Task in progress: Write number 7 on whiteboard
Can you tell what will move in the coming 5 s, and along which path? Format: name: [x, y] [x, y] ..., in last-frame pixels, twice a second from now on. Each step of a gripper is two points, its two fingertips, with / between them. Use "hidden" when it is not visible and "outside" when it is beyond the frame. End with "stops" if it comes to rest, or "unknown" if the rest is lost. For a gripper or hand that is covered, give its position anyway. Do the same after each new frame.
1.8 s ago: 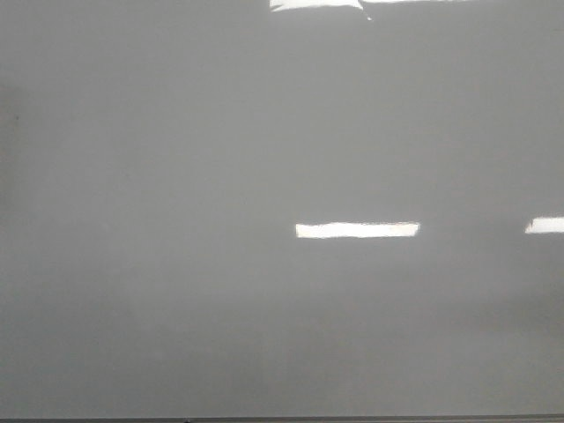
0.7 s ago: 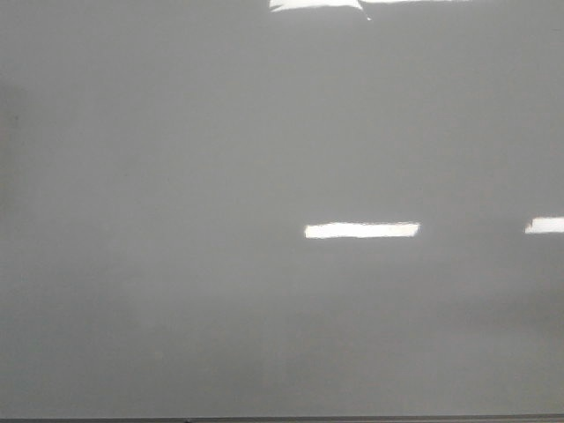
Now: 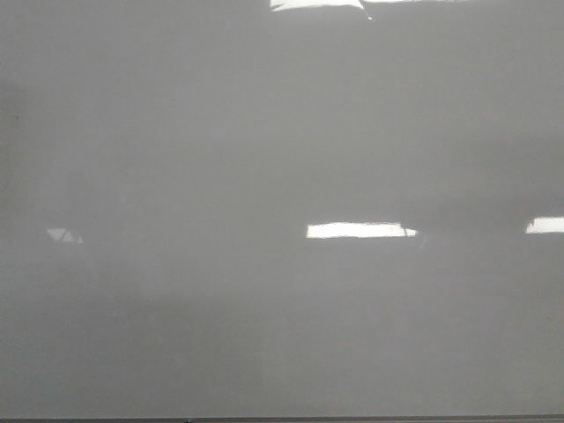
whiteboard marker with black cap and red magnet: hidden hidden hidden hidden hidden hidden [37, 147] [156, 118] [257, 90] [254, 71] [253, 55]
left gripper: outside outside outside outside outside outside outside [133, 175]/[120, 144] [218, 170]/[202, 129] [222, 153]/[204, 109] [229, 146]/[209, 84]
right gripper: outside outside outside outside outside outside outside outside [477, 33]/[480, 7] [369, 69]/[370, 31] [292, 93]/[289, 46]

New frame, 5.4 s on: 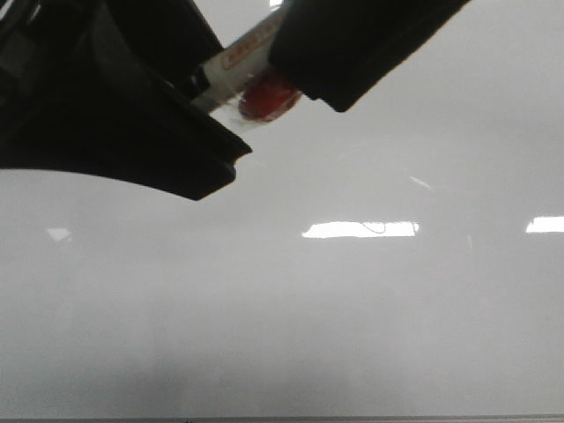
whiteboard marker with black cap and red magnet: [256, 48] [281, 29] [306, 9] [306, 14] [321, 23] [361, 37] [386, 73] [358, 72] [294, 14] [240, 4] [235, 4]
left gripper: [240, 164]/[217, 56] [242, 136]/[223, 66] [243, 108]/[229, 76] [244, 97]/[231, 79] [244, 97]/[231, 79] [244, 97]/[231, 79] [242, 88]/[229, 69] [243, 75]/[235, 48] [246, 71]/[241, 35] [242, 62]/[224, 21] [233, 63]/[215, 23]
right gripper: [300, 88]/[295, 41] [317, 59]/[312, 24] [334, 29]/[328, 7] [324, 32]/[322, 12] [334, 43]/[333, 22] [375, 54]/[374, 33] [406, 89]/[405, 65] [391, 94]/[388, 60] [349, 43]/[341, 6] [312, 31]/[302, 0] [296, 37]/[291, 2]

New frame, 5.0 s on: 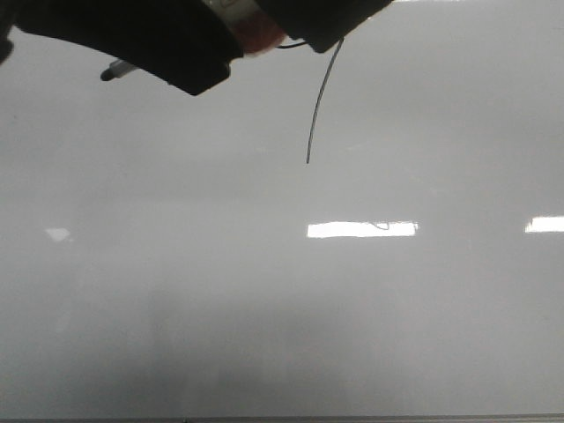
whiteboard marker with black cap and red magnet: [235, 4] [30, 36] hidden hidden hidden hidden hidden hidden hidden hidden hidden
left gripper: [233, 63]/[215, 23] [29, 85]/[19, 60] outside outside outside outside outside outside outside outside outside

